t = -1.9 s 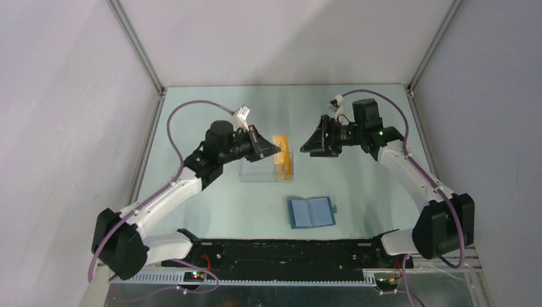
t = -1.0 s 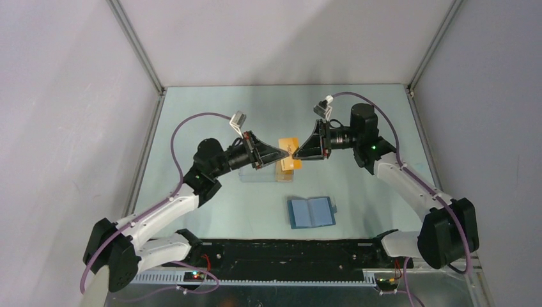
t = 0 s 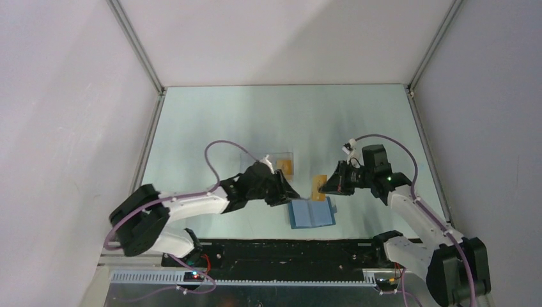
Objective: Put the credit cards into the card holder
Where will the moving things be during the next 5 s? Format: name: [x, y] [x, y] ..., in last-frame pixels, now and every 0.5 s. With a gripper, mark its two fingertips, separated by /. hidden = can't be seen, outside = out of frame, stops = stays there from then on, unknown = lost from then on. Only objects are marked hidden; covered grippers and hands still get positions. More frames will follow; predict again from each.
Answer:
orange credit card: [318, 187] [317, 197] [315, 208] [314, 210] [313, 213] [311, 216] [310, 218] [308, 218] [307, 217] [307, 216] [311, 217]
robot's left gripper: [292, 199]/[299, 196] [294, 207]/[296, 207] [291, 211]/[291, 211] [291, 211]/[291, 211] [291, 211]/[291, 211] [291, 211]/[291, 211] [289, 209]/[291, 209] [282, 208]/[283, 208] [285, 212]/[285, 212] [290, 213]/[290, 213] [293, 214]/[293, 214]
robot's right gripper: [320, 190]/[320, 190] [321, 204]/[321, 204] [317, 210]/[317, 210] [311, 211]/[311, 211] [314, 215]/[314, 215] [310, 218]/[310, 218] [308, 219]/[310, 220] [304, 218]/[311, 221] [305, 217]/[308, 218] [304, 213]/[307, 214] [302, 210]/[312, 213]

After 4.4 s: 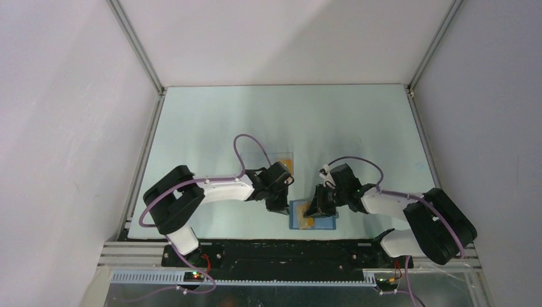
orange credit card: [306, 216] [310, 217] [315, 217] [316, 218] [316, 219] [316, 219] [318, 219] [310, 218] [304, 217] stops
blue card holder: [313, 215] [317, 214] [321, 214] [322, 215] [323, 216] [323, 216] [324, 216] [318, 216] stops
robot's left gripper: [289, 213]/[289, 213] [292, 213]/[292, 213] [294, 214]/[294, 214] [296, 214]/[296, 214] [293, 214]/[293, 214] [286, 211]/[299, 211] [293, 213]/[302, 213] [291, 213]/[300, 213] [290, 214]/[294, 213] [291, 214]/[295, 213] [285, 216]/[291, 214]
robot's right gripper: [305, 215]/[306, 215] [303, 211]/[311, 213] [305, 211]/[319, 215] [311, 215]/[322, 217] [307, 216]/[317, 218] [309, 213]/[324, 214] [313, 219]/[323, 220] [309, 218]/[313, 219] [308, 219]/[310, 220] [310, 219]/[311, 220] [310, 215]/[311, 215]

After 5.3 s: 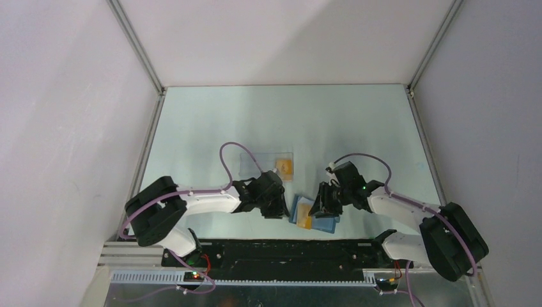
orange credit card: [305, 216] [305, 217] [305, 217] [305, 217] [306, 217] [306, 215] [307, 212] [308, 210] [313, 214] [317, 216] [317, 217]
robot's left gripper: [283, 216]/[289, 215] [285, 212]/[288, 212] [289, 214]/[289, 214] [291, 218]/[291, 218] [299, 233]/[299, 233] [296, 228]/[296, 228] [293, 219]/[293, 219] [292, 216]/[292, 216] [293, 214]/[293, 214] [284, 211]/[290, 209] [310, 210]/[314, 209]
robot's right gripper: [309, 214]/[315, 216] [308, 211]/[312, 212] [304, 216]/[305, 216] [303, 216]/[304, 216] [302, 208]/[310, 209] [303, 207]/[311, 208] [305, 203]/[316, 204] [310, 194]/[320, 195] [312, 193]/[315, 194] [309, 190]/[319, 191] [316, 206]/[325, 208]

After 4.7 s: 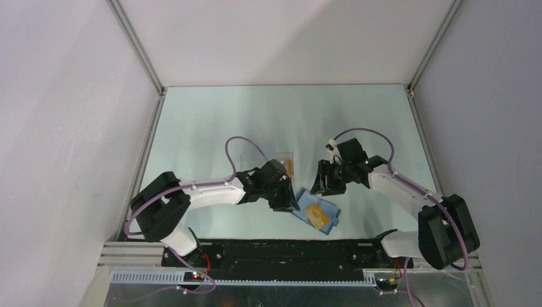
orange credit card: [317, 216] [317, 217] [317, 219] [313, 221] [314, 221] [312, 223] [312, 225] [310, 227] [311, 208] [309, 205] [308, 201]
robot's left gripper: [294, 210]/[299, 209] [311, 215]/[316, 214] [307, 218]/[310, 217] [307, 218]/[308, 218] [306, 218]/[308, 217] [307, 218]/[307, 218] [307, 217]/[307, 217] [308, 216]/[308, 216] [299, 203]/[308, 199] [300, 201]/[303, 201] [307, 204]/[307, 204]
robot's right gripper: [312, 192]/[321, 194] [317, 208]/[326, 211] [314, 212]/[321, 215] [317, 220]/[318, 221] [315, 215]/[321, 218] [312, 215]/[318, 218] [311, 217]/[315, 219] [314, 221]/[314, 221] [314, 201]/[314, 201] [310, 198]/[310, 198] [309, 193]/[309, 193]

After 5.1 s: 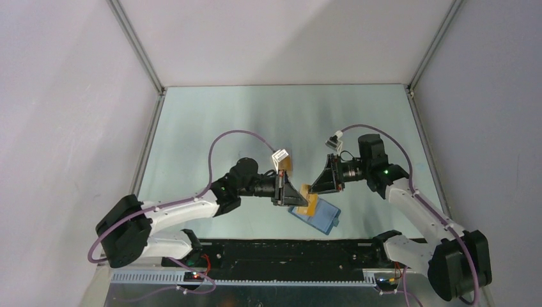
orange credit card: [307, 200] [304, 186] [305, 185] [324, 192] [343, 194] [348, 193] [347, 194] [338, 200] [330, 211] [329, 217] [326, 220]
robot's left gripper: [308, 202]/[308, 202] [306, 188]/[306, 188] [304, 188]/[306, 187] [311, 207]/[323, 206] [309, 212]/[327, 221] [313, 216]/[328, 225] [320, 219]/[320, 219] [310, 214]/[310, 214] [290, 207]/[307, 207] [281, 195]/[301, 199] [294, 196]/[311, 202]
robot's right gripper: [308, 191]/[310, 192] [306, 184]/[308, 185] [305, 183]/[305, 183] [326, 192]/[326, 192] [346, 193]/[346, 193] [349, 193]/[349, 193] [346, 193]/[346, 193] [337, 199]/[337, 199] [331, 210]/[331, 210] [330, 219]/[330, 219] [327, 219]/[327, 219]

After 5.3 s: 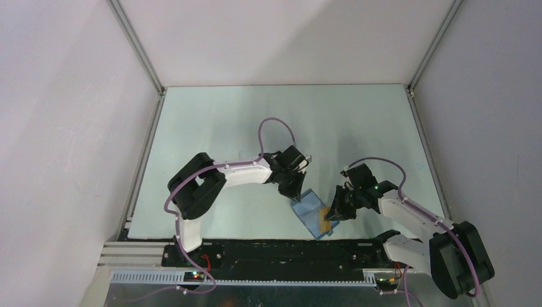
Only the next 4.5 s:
orange credit card: [325, 220] [319, 202] [314, 200] [310, 203] [306, 207] [305, 200] [308, 190] [311, 185] [309, 195] [307, 205]
blue card holder: [314, 214] [296, 210] [290, 206] [293, 202] [295, 198] [299, 199] [302, 200] [304, 202] stops
robot's left gripper: [299, 201]/[300, 201] [277, 206]/[277, 206] [268, 199]/[268, 199] [269, 200]/[269, 200] [276, 198]/[276, 198] [282, 201]/[282, 201] [283, 202]/[283, 202] stops
robot's right gripper: [326, 219]/[326, 219] [320, 199]/[320, 199] [310, 197]/[310, 197] [310, 206]/[310, 206] [307, 207]/[307, 207] [298, 203]/[298, 203] [299, 189]/[299, 189] [312, 185]/[312, 185] [311, 203]/[311, 203] [307, 206]/[307, 206]

